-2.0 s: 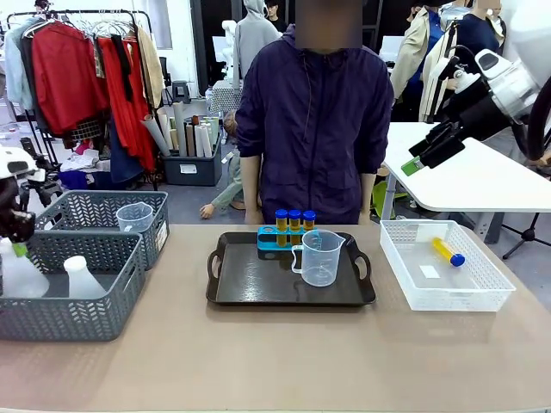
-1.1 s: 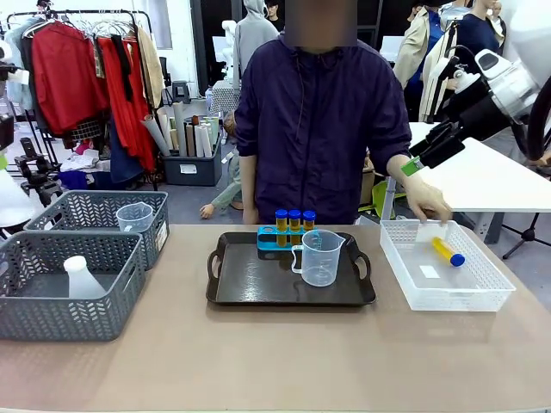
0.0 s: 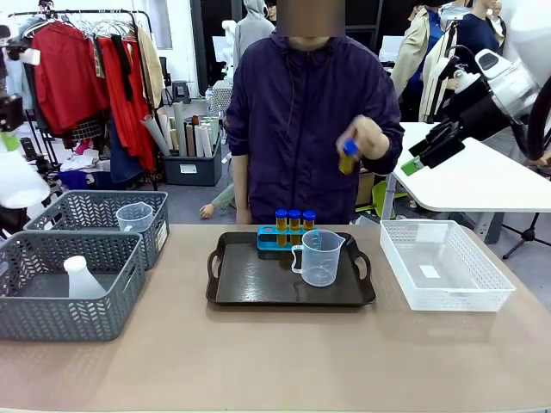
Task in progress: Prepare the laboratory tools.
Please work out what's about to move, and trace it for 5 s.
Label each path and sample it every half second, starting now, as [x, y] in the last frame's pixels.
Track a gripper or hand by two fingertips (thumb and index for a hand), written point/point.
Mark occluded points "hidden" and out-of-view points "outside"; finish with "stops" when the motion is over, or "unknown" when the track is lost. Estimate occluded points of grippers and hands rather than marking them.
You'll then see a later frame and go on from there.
translucent white conical flask: [17, 175] [79, 125] [162, 111] [211, 120] [211, 121] [227, 152] [244, 182] [260, 213] [252, 205] [244, 198] [248, 202]
blue-capped test tube with yellow liquid: [348, 157] [302, 71] [301, 10] hidden hidden hidden hidden hidden hidden [269, 226] [268, 228]
hand on the right: [341, 151]/[338, 144] [309, 64]/[306, 50] [313, 2]/[310, 0] outside outside outside outside [275, 167]/[269, 156] [274, 189]/[268, 185] [272, 212]/[267, 213] [294, 217]/[291, 222]
robot's left gripper: [12, 149]/outside [74, 95]/[58, 89] [157, 88]/[145, 81] [213, 97]/[202, 89] [212, 99]/[202, 92] [238, 139]/[229, 130] [267, 175]/[258, 166] [268, 193]/[260, 184] [260, 183]/[251, 175] [251, 178]/[242, 169] [252, 178]/[243, 170]

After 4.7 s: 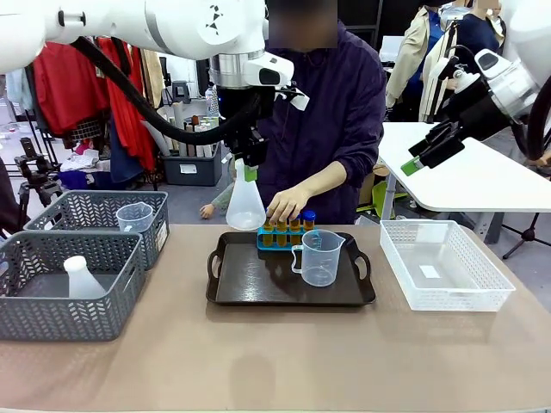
translucent white conical flask: [245, 198] [249, 204] [253, 211] [257, 224] [263, 244] [267, 252] [265, 262] stops
hand on the right: [273, 213]/[267, 216] [309, 220]/[307, 226] [345, 227]/[347, 237] [358, 231]/[362, 242] outside outside outside outside outside outside outside
robot's left gripper: [251, 178]/[242, 170] [252, 179]/[243, 170] [255, 186]/[246, 178] [265, 207]/[258, 198] [270, 225]/[264, 216] [273, 236]/[267, 227] [273, 248]/[267, 240] [272, 248]/[264, 239] [276, 246]/[261, 229] stops

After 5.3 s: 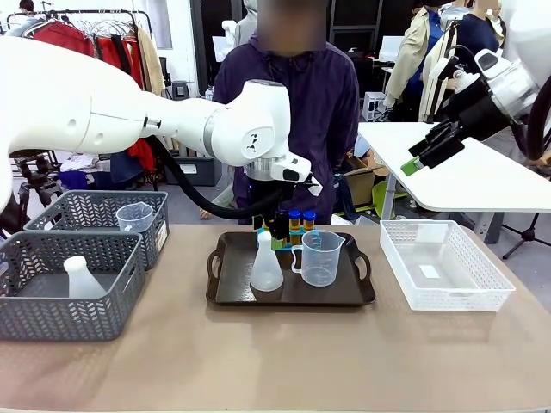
robot's left gripper: [276, 247]/[260, 227] [271, 218]/[257, 199] [260, 178]/[247, 162] [239, 154]/[229, 140] [232, 148]/[223, 135] stops

